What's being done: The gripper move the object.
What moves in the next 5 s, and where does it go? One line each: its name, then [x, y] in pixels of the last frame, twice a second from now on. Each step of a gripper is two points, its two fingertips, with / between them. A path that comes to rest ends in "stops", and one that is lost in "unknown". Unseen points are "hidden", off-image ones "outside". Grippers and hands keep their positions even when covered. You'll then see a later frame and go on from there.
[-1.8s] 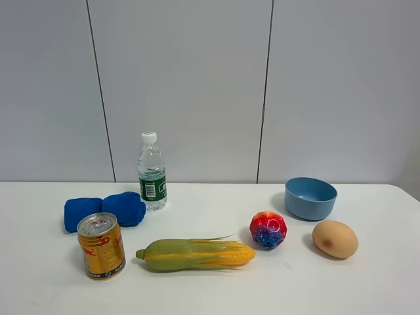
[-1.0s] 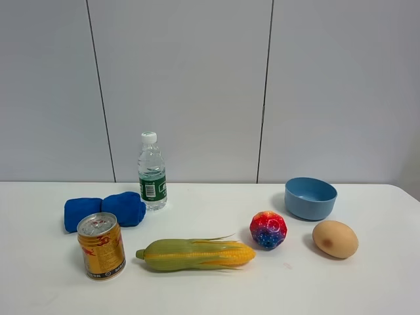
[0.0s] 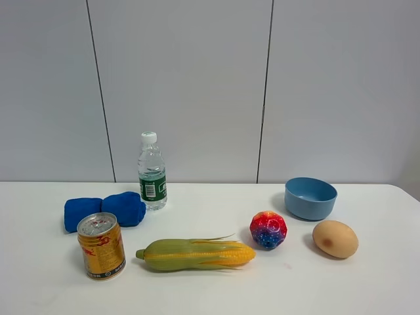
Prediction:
black robot gripper: outside outside outside outside [44, 181]/[39, 177] [77, 190]/[69, 185] [98, 205]/[84, 197] [105, 224]/[85, 213] [113, 235]/[90, 223] [119, 246]/[95, 234] [124, 253]/[99, 240]

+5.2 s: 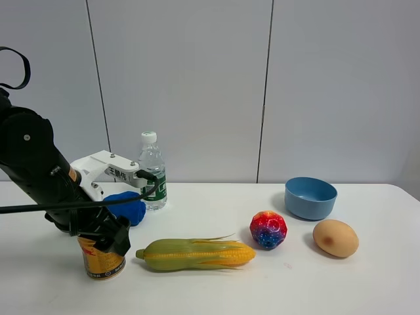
gold drink can: [102, 246] [102, 246] [102, 246] [130, 205] [167, 150] [203, 113] [229, 145] [243, 168] [245, 179] [246, 185] [247, 190]
black robot gripper: [126, 253]/[101, 240] [125, 262]/[100, 249] [124, 265]/[101, 253] [151, 221]/[128, 210] [187, 164]/[162, 153] [222, 125]/[197, 114] [247, 156]/[223, 145] [259, 179]/[237, 168] [261, 190]/[238, 179] [260, 188]/[236, 176] [257, 175]/[231, 160]

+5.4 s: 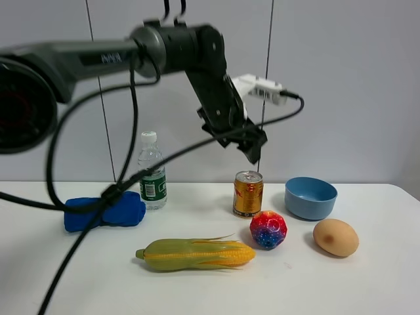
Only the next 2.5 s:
black robot gripper: [255, 163]/[226, 146] [193, 61]/[160, 42] [8, 47]/[0, 33] outside outside outside

